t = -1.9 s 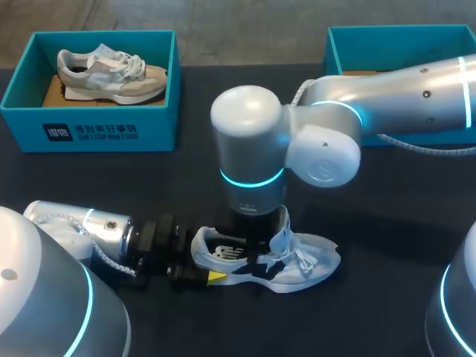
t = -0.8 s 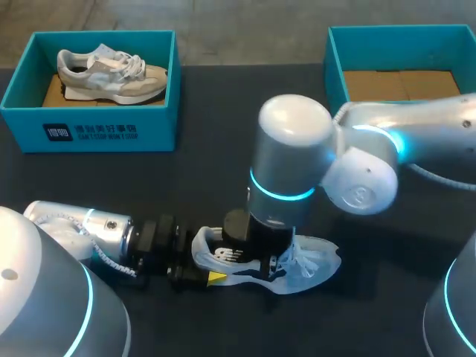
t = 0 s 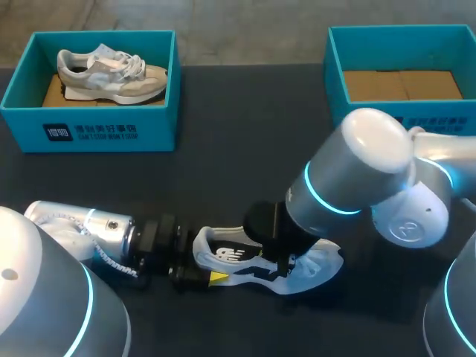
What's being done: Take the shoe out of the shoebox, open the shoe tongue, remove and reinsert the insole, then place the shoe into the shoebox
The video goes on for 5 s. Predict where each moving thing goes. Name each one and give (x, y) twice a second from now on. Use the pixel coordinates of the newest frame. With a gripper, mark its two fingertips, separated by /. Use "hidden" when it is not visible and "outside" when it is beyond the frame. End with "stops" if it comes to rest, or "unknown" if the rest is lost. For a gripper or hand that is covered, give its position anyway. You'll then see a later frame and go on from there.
robot's right gripper: (261, 264)/(261, 264) (261, 263)/(261, 263) (245, 252)/(245, 252) (244, 255)/(244, 255) (249, 253)/(249, 252) (256, 255)/(258, 247) (258, 253)/(260, 243) (260, 260)/(264, 248) (259, 262)/(262, 253) (257, 262)/(257, 261) (259, 266)/(259, 266)

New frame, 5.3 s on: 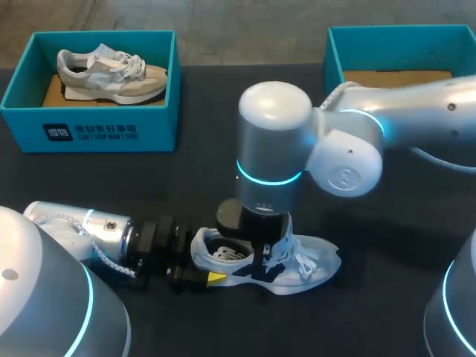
robot's right gripper: (260, 267)/(260, 267) (261, 257)/(261, 257) (266, 253)/(266, 253) (266, 251)/(266, 250) (262, 262)/(265, 234) (252, 256)/(253, 231) (240, 251)/(241, 231) (239, 252)/(241, 235) (238, 256)/(240, 241) (233, 255)/(234, 243) (232, 249)/(232, 247)

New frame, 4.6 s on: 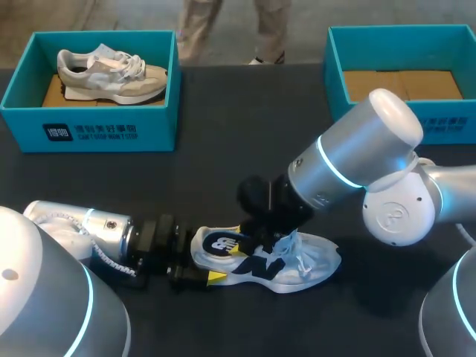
black insole: (264, 255) (263, 254) (261, 253) (259, 251) (256, 249) (251, 244) (244, 237) (238, 230) (239, 214) (245, 200) (245, 199)
robot's right gripper: (233, 254)/(234, 244) (232, 248)/(232, 246) (231, 250)/(231, 239) (228, 247)/(228, 240) (223, 244)/(223, 242) (227, 231)/(227, 230) (228, 229)/(228, 228) (212, 208)/(212, 207) (216, 191)/(216, 190) (229, 174)/(229, 173) (234, 174)/(234, 173)

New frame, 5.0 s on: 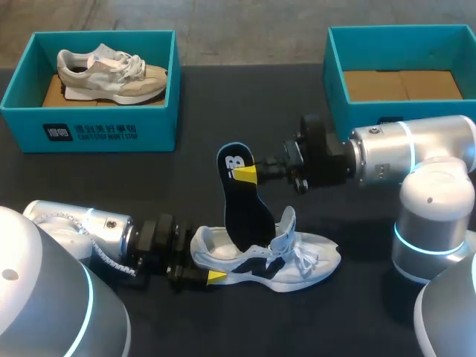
black insole: (245, 199) (245, 183) (248, 169) (253, 156) (254, 152) (268, 115) (311, 77) (327, 76) (352, 70) (391, 67) (417, 74)
robot's right gripper: (234, 174)/(234, 173) (234, 156)/(234, 155) (242, 135)/(242, 134) (247, 118)/(247, 118) (248, 117)/(248, 116) (268, 71)/(268, 71) (317, 25)/(317, 25) (333, 33)/(333, 33) (360, 7)/(360, 8) outside outside

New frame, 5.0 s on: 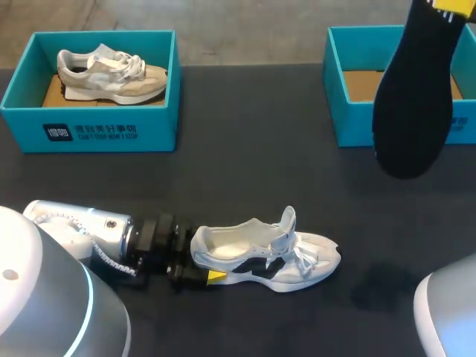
white sneaker with black logo: (267, 258) (267, 258) (267, 258) (267, 258) (267, 258) (266, 256) (265, 253) (264, 250) stops
black insole: (417, 74) (431, 65) (457, 76) (423, 94) (389, 111) (374, 128) (372, 144) (370, 160) (370, 167) stops
robot's left gripper: (230, 242)/(226, 274) (230, 242)/(226, 274) (230, 242)/(226, 274) (230, 242)/(226, 274) (230, 242)/(226, 274) (230, 242)/(226, 274) (230, 242)/(226, 274) (228, 228)/(225, 263) (221, 229)/(215, 264) (208, 232)/(199, 266) (191, 226)/(178, 259)
robot's right gripper: outside outside outside (435, 2)/(435, 2) (390, 36)/(390, 37) (377, 72)/(376, 72) (362, 104)/(362, 104) (357, 110)/(357, 110) stops

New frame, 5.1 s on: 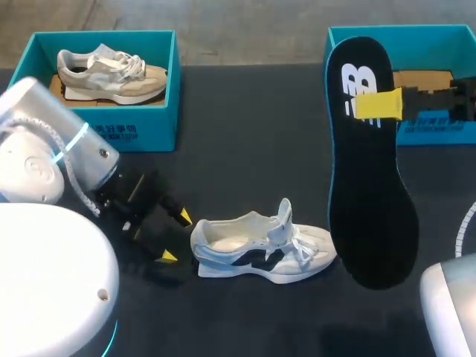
white sneaker with black logo: (263, 248) (263, 248) (263, 248) (263, 248) (263, 248) (263, 248) (263, 248) (263, 248) (263, 248) (261, 245) (251, 237)
robot's left gripper: (187, 227)/(174, 259) (185, 214)/(170, 243) (197, 210)/(183, 241) (205, 202)/(191, 234) (221, 191)/(207, 223) (237, 189)/(224, 220) (240, 193)/(232, 226) (250, 204)/(247, 233) (250, 220)/(248, 235) (251, 227)/(251, 229) (242, 213)/(242, 214)

